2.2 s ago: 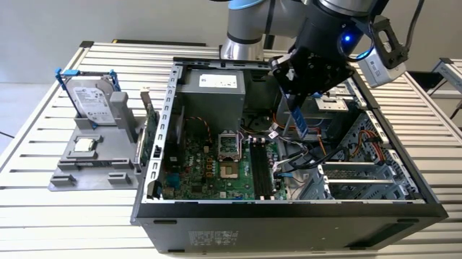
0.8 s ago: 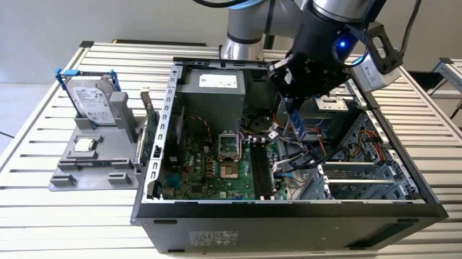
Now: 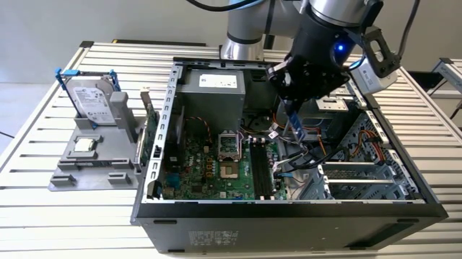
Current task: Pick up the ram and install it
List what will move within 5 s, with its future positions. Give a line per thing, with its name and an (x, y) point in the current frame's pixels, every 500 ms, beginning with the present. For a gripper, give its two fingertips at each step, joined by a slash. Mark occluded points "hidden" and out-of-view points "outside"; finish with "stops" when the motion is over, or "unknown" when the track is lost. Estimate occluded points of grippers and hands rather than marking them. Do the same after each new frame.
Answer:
blue RAM stick: (294, 121) (293, 122) (293, 124) (293, 126) (292, 127) (292, 128) (292, 129) stops
gripper: (291, 112)/(291, 112) (290, 113)/(290, 113) (290, 114)/(290, 114) (290, 116)/(290, 116) (290, 117)/(290, 117) (290, 119)/(290, 119) (290, 120)/(290, 120) stops

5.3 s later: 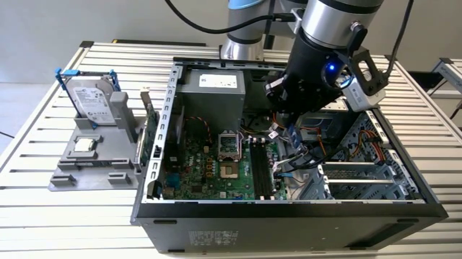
blue RAM stick: (292, 133) (291, 134) (291, 135) (290, 136) (289, 137) (289, 138) (288, 139) stops

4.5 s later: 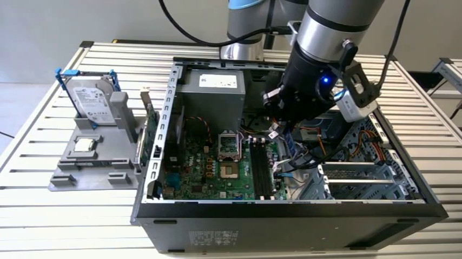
blue RAM stick: (288, 141) (288, 142) (287, 143) (287, 144) (287, 145) (286, 146) (285, 148) (284, 150) (283, 152) (282, 154) (281, 155)
gripper: (286, 130)/(286, 130) (285, 131)/(285, 131) (285, 132)/(285, 132) (285, 133)/(285, 133) (284, 134)/(284, 134) (284, 135)/(284, 135) (283, 137)/(283, 137) (282, 138)/(282, 138) (281, 140)/(281, 140) (280, 142)/(280, 142) (278, 143)/(278, 143)

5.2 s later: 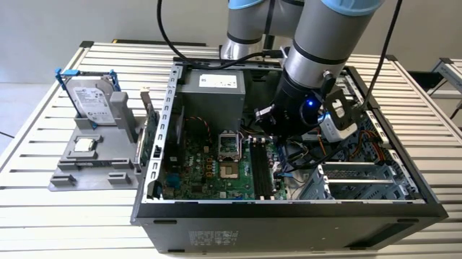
gripper: (278, 144)/(278, 144) (277, 145)/(277, 145) (275, 146)/(275, 146) (274, 147)/(274, 147) (274, 147)/(274, 147) (274, 147)/(274, 147) (274, 147)/(274, 147) (274, 150)/(274, 150) stops

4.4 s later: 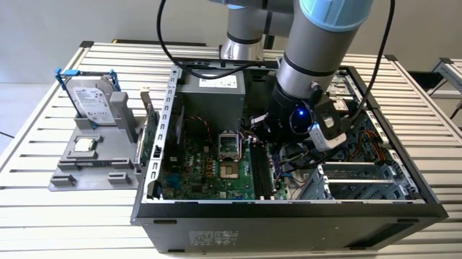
blue RAM stick: (276, 161) (275, 162) (274, 164) (274, 165) (274, 167) (274, 167) (273, 168) stops
gripper: (274, 151)/(274, 151) (274, 152)/(274, 152) (273, 153)/(273, 153) (272, 155)/(272, 155) (272, 156)/(272, 156) (272, 157)/(272, 157) (272, 159)/(272, 159) stops

